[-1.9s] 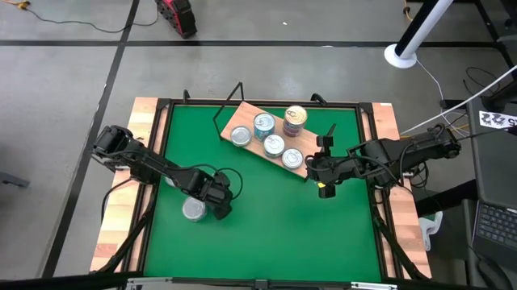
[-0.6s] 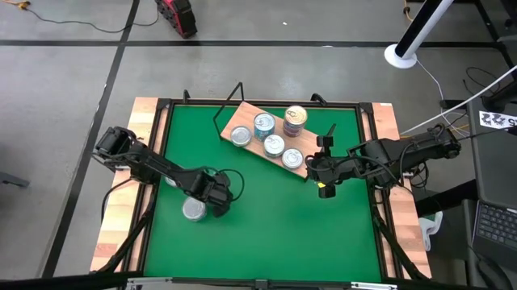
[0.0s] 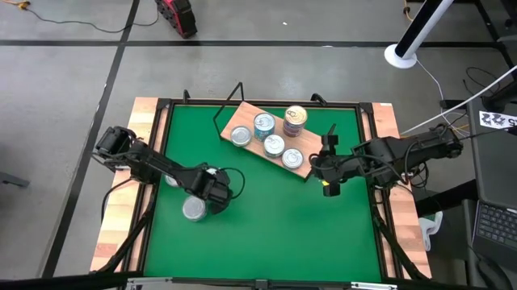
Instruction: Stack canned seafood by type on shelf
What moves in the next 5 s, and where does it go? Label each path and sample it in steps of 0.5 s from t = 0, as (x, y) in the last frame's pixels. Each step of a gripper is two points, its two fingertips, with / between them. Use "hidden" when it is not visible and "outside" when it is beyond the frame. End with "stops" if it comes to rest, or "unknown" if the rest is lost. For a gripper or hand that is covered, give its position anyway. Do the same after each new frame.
red-label seafood can: (211, 178) (219, 180) (240, 186) (259, 183) (269, 175) (276, 165) (280, 164) (270, 202) stops
robot's left gripper: (216, 187)/(216, 188) (221, 188)/(221, 188) (241, 192)/(241, 192) (259, 188)/(259, 188) (269, 178)/(269, 178) (274, 170)/(274, 170) (280, 164)/(280, 164) (285, 166)/(285, 166) (273, 196)/(271, 203) (269, 201)/(264, 209) (266, 204)/(261, 210)
robot's right gripper: (311, 167)/(311, 162) (311, 173)/(311, 169) (303, 185)/(303, 181) (299, 188)/(298, 184) (293, 188)/(293, 184) (289, 188)/(289, 184) (287, 189)/(286, 184) (293, 189)/(292, 185) stops

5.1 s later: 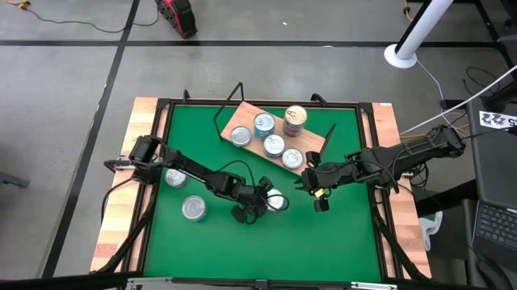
red-label seafood can: (274, 201) (275, 195) (275, 190) (281, 188) (287, 186) (290, 173) (293, 163) (294, 157) stops
robot's left gripper: (267, 201)/(262, 207) (268, 196)/(268, 196) (269, 195)/(269, 195) (277, 195)/(277, 195) (281, 192)/(281, 192) (285, 180)/(285, 180) (287, 171)/(287, 171) (290, 163)/(290, 163) (290, 163)/(290, 165) (291, 158)/(288, 164) (247, 155)/(247, 163)

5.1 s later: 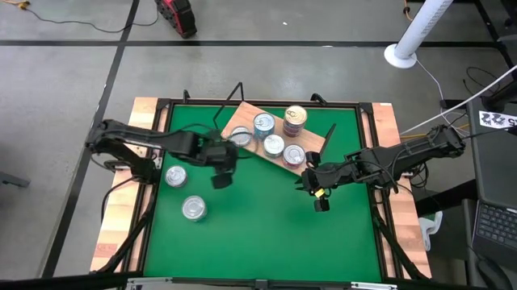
red-label seafood can: (176, 176) (176, 176) (176, 176) (176, 176) (176, 176) hidden (225, 178) (233, 180) (240, 182) (245, 183) (246, 183)
robot's left gripper: (231, 155)/(233, 163) (191, 169)/(196, 174) (185, 179)/(191, 182) (182, 178)/(188, 182) (185, 179)/(185, 180) (200, 181)/(200, 181) (232, 182)/(232, 182) (249, 187)/(249, 187) stops
robot's right gripper: (296, 189)/(295, 184) (296, 189)/(295, 184) (296, 189)/(295, 184) (296, 189)/(295, 184) (296, 189)/(295, 184) (296, 189)/(295, 184) (296, 189)/(295, 184) (295, 189)/(295, 184) (289, 193)/(287, 184) (269, 199)/(264, 186) (258, 195)/(253, 186)

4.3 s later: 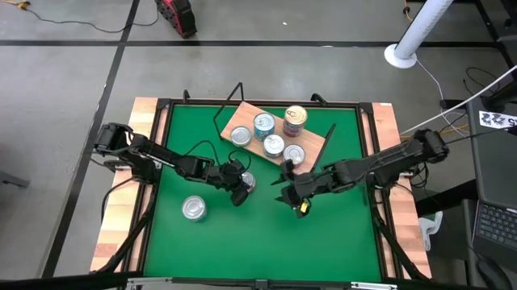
red-label seafood can: (245, 183) (245, 183) (246, 183) (247, 183) (247, 184) (248, 186) (250, 183) (262, 176) (282, 165) (291, 154) (294, 150)
robot's left gripper: (250, 187)/(250, 188) (251, 187)/(251, 187) (251, 188)/(251, 188) (251, 188)/(251, 188) (251, 187)/(251, 187) (251, 185)/(251, 190) (250, 177)/(250, 184) (245, 172)/(244, 179) stops
robot's right gripper: (277, 199)/(272, 185) (262, 196)/(257, 186) (258, 190)/(253, 181) (256, 184)/(251, 174) (255, 184)/(252, 177) (255, 187)/(253, 183) (258, 186)/(256, 182) (268, 179)/(268, 173) (291, 171)/(291, 164) (296, 159)/(297, 152) (299, 157)/(300, 150)

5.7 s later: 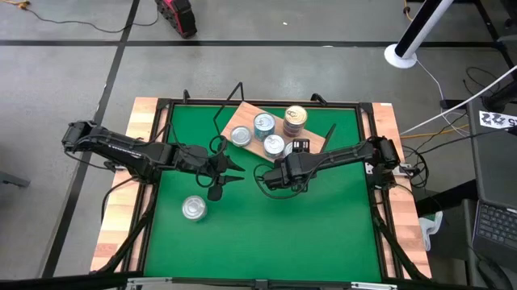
robot's left gripper: (245, 172)/(244, 179) (244, 177)/(243, 184) (231, 203)/(229, 210) (201, 216)/(201, 219) (192, 219)/(193, 225) (191, 220)/(189, 228) (191, 220)/(190, 226) (192, 220)/(191, 225) (194, 218)/(193, 224) stops
robot's right gripper: (300, 167)/(302, 154) (296, 173)/(297, 160) (292, 180)/(294, 167) (273, 186)/(274, 172) (243, 192)/(241, 178) (234, 196)/(231, 182) (230, 197)/(227, 183) (219, 203)/(217, 189) (216, 206)/(215, 193) (215, 206)/(215, 193) (209, 207)/(212, 196)

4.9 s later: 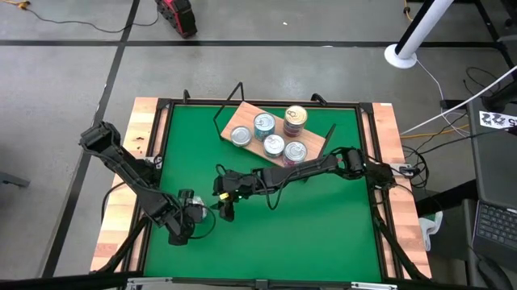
robot's left gripper: (194, 216)/(193, 221) (194, 217)/(193, 222) (186, 218)/(186, 223) (178, 219)/(178, 224) (169, 226)/(172, 233) (170, 223)/(178, 233) (181, 225)/(192, 232) (186, 218)/(198, 223) (189, 209)/(202, 213) (192, 205)/(203, 211) (191, 204)/(202, 210)
robot's right gripper: (211, 207)/(214, 195) (208, 209)/(211, 198) (208, 208)/(211, 197) (208, 208)/(211, 197) (208, 209)/(211, 197) (209, 209)/(212, 197) (212, 209)/(215, 197) (214, 209)/(217, 198) (217, 210)/(219, 198) (219, 210)/(221, 198) (224, 209)/(226, 197)

